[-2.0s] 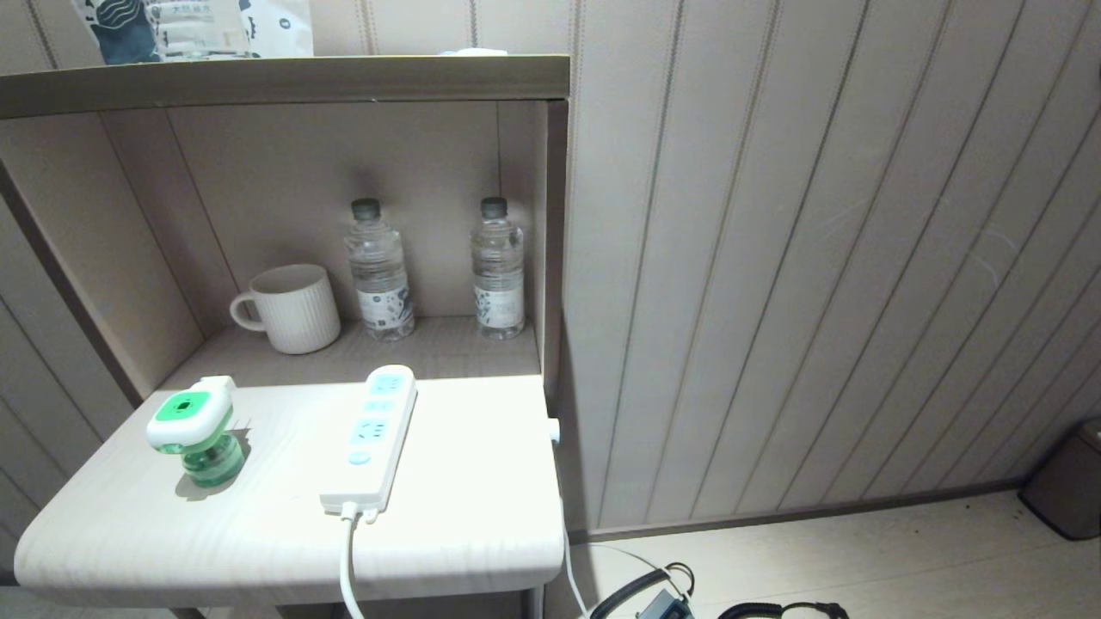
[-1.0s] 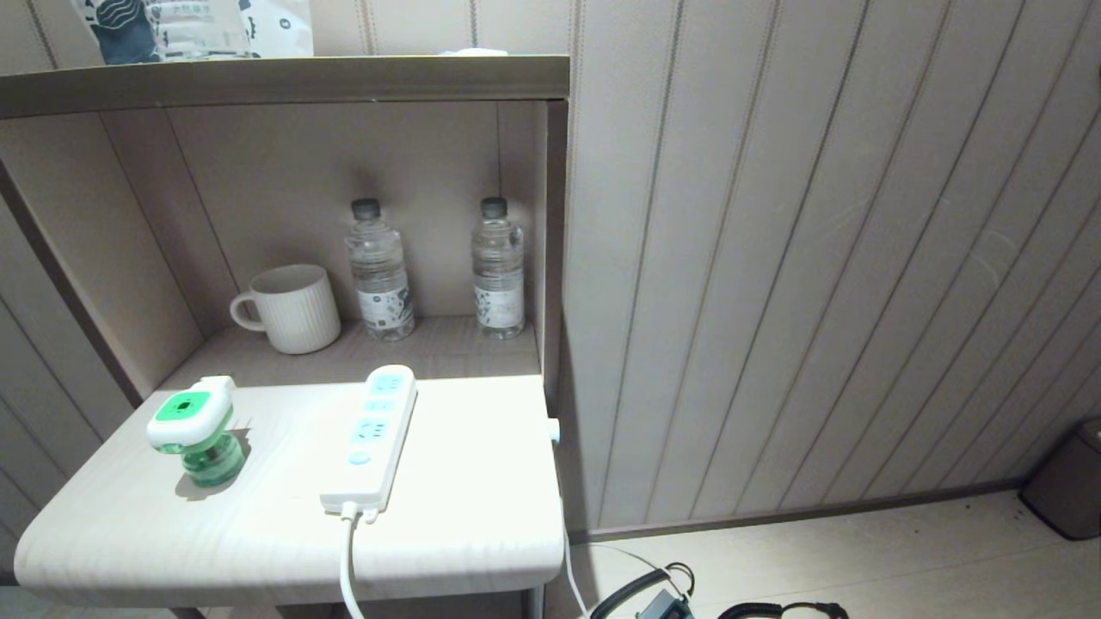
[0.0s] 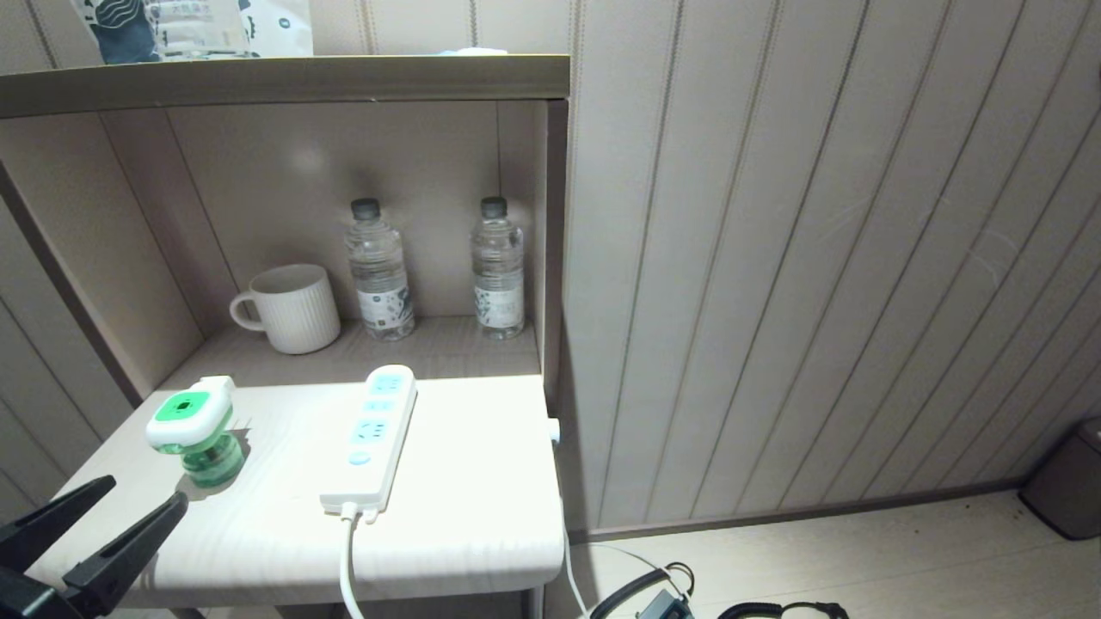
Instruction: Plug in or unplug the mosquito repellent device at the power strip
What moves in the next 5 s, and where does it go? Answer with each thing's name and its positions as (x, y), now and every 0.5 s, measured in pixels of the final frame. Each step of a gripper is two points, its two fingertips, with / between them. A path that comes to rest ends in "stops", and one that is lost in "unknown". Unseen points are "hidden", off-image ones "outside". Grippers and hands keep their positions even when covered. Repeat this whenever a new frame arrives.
robot's left gripper: (115, 487)/(188, 499) (112, 454)/(204, 455) (131, 438)/(227, 437) (136, 412)/(233, 410) (150, 414)/(244, 408) (160, 414)/(253, 408) (161, 395)/(254, 386) (168, 386)/(259, 376) (163, 396)/(257, 389) (147, 402)/(245, 395) (133, 408)/(236, 394)

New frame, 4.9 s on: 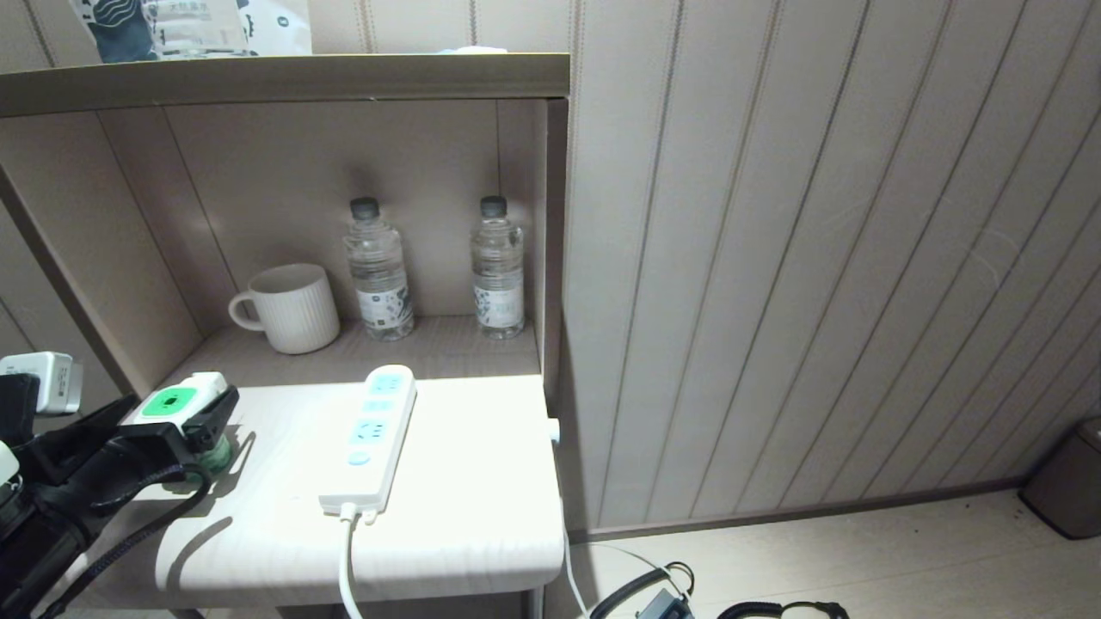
green and white mosquito repellent device: (189, 425) (189, 425) (189, 423) (189, 423) (189, 423) (188, 423) (183, 424) (173, 426) (163, 410) (162, 389) (139, 361)
robot's left gripper: (134, 408)/(236, 395) (133, 408)/(236, 394) (132, 404)/(233, 387) (134, 410)/(236, 391) (144, 422)/(241, 397) (141, 410)/(238, 384) (137, 409)/(235, 382) (160, 404)/(213, 390) (158, 393)/(212, 379) (179, 380)/(237, 377) (150, 319)/(214, 319)

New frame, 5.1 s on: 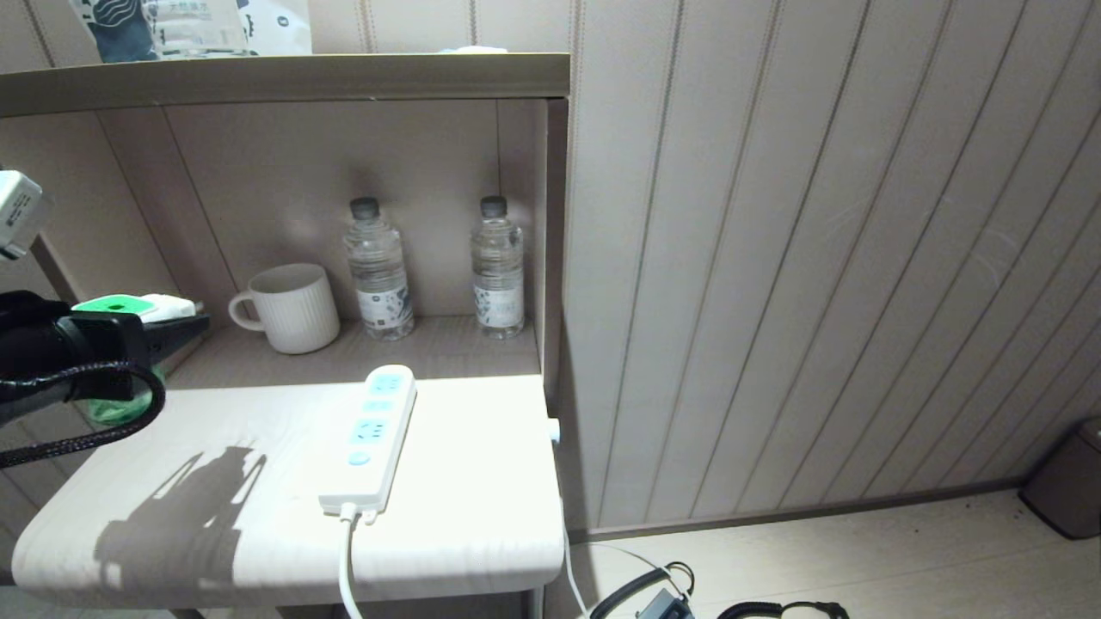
green and white mosquito repellent device: (127, 351) (107, 344) (120, 351) (199, 373) (234, 377) (243, 368) (244, 365) (247, 359) (248, 359) (248, 364) (260, 366)
white power strip: (370, 440) (370, 440) (370, 440) (370, 440) (370, 440) (370, 440) (370, 440) (362, 442) (359, 444) (361, 444) (307, 447)
robot's left gripper: (144, 321)/(210, 323) (135, 321)/(201, 328) (174, 329)/(231, 328) (235, 353)/(297, 358) (263, 363)/(324, 368) (277, 358)/(337, 356) (280, 356)/(340, 354) (278, 354)/(338, 351) (282, 354)/(343, 348) stops

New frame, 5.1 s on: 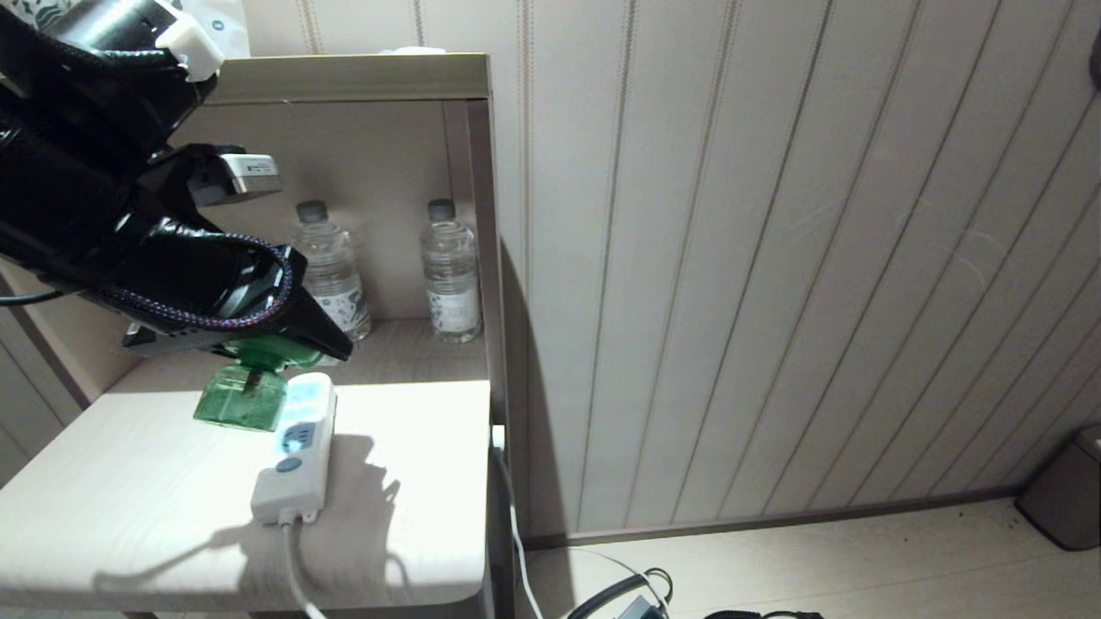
green and white mosquito repellent device: (261, 366) (237, 386) (231, 388) (215, 396) (200, 407) (205, 432) (216, 451) (248, 433) (247, 439) (240, 451) (244, 458)
white power strip: (298, 447) (296, 447) (296, 447) (302, 459) (309, 473) (314, 484) (318, 493) stops
robot's left gripper: (283, 361)/(344, 353) (253, 388)/(316, 373) (247, 392)/(311, 374) (227, 409)/(295, 389) (219, 410)/(288, 389) (226, 433)/(294, 414) (220, 465)/(292, 438) (262, 441)/(321, 415) (229, 463)/(288, 437) (225, 467)/(282, 441) (228, 478)/(284, 451)

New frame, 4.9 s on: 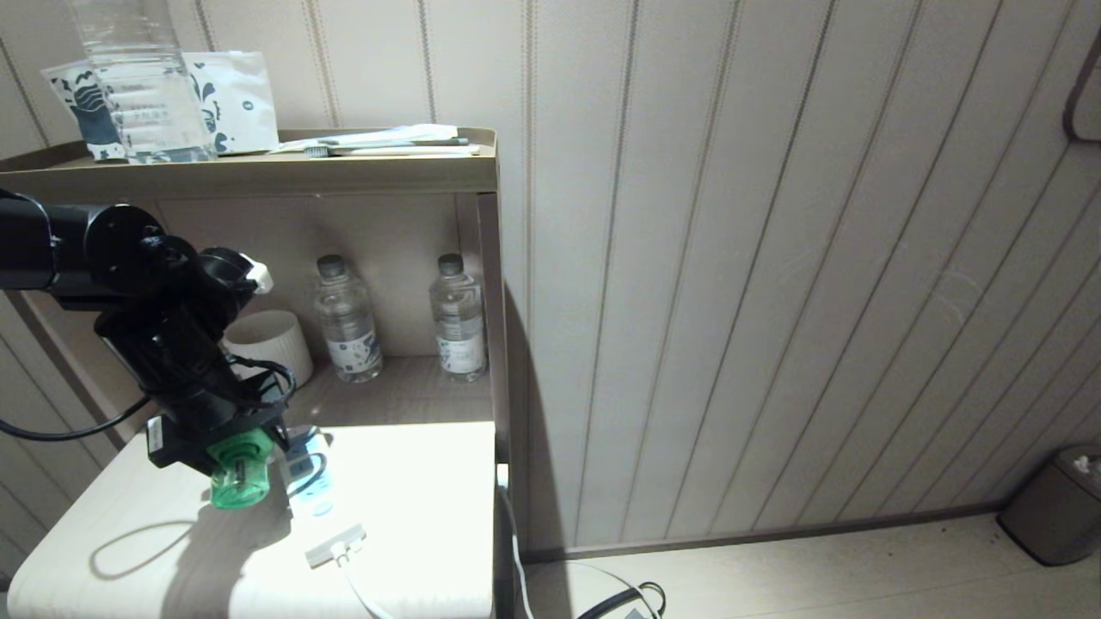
green and white mosquito repellent device: (243, 459) (247, 456) (255, 452) (276, 450) (289, 446) (283, 445) (243, 448) (242, 441) (267, 427) (295, 425) (286, 437)
robot's left gripper: (228, 477)/(284, 450) (233, 474)/(288, 448) (241, 468)/(294, 441) (264, 463)/(315, 437) (272, 459)/(323, 434) (280, 454)/(330, 429) (240, 449)/(297, 422) (216, 468)/(281, 435) (231, 466)/(301, 424) (287, 453)/(343, 420) (278, 454)/(335, 421)

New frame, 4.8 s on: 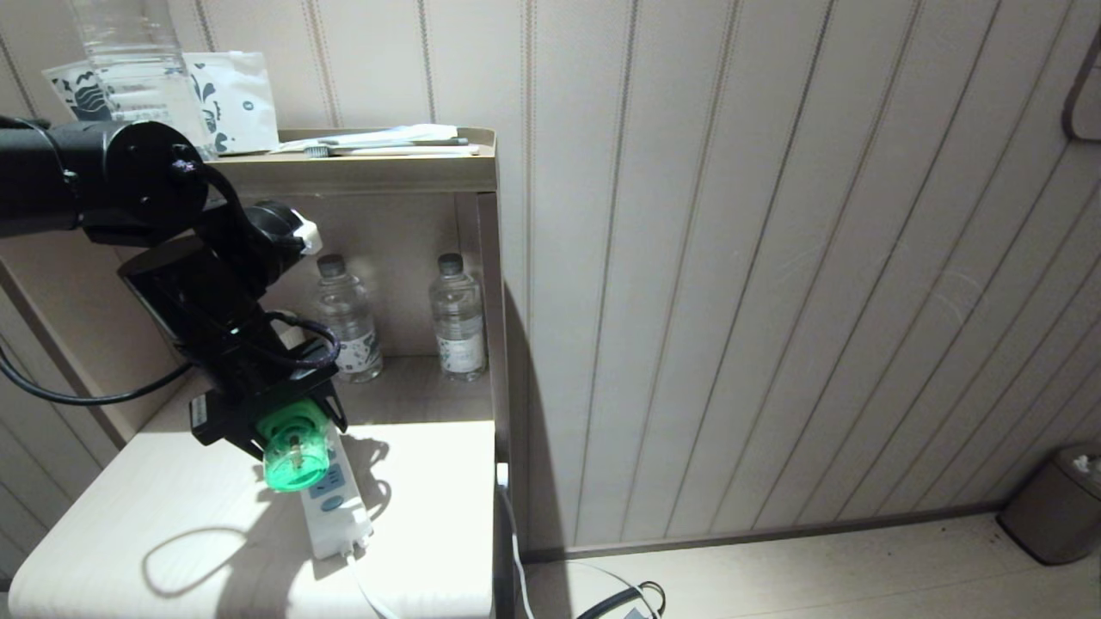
green and white mosquito repellent device: (296, 438) (270, 434) (278, 438) (290, 443) (308, 435) (307, 436) (308, 439) (309, 441) (311, 444) stops
robot's left gripper: (284, 464)/(341, 431) (245, 456)/(306, 426) (243, 466)/(306, 434) (269, 469)/(328, 437) (285, 461)/(337, 431) (285, 460)/(335, 430) (284, 467)/(335, 436) (285, 470)/(335, 439) (287, 474)/(337, 444) stops

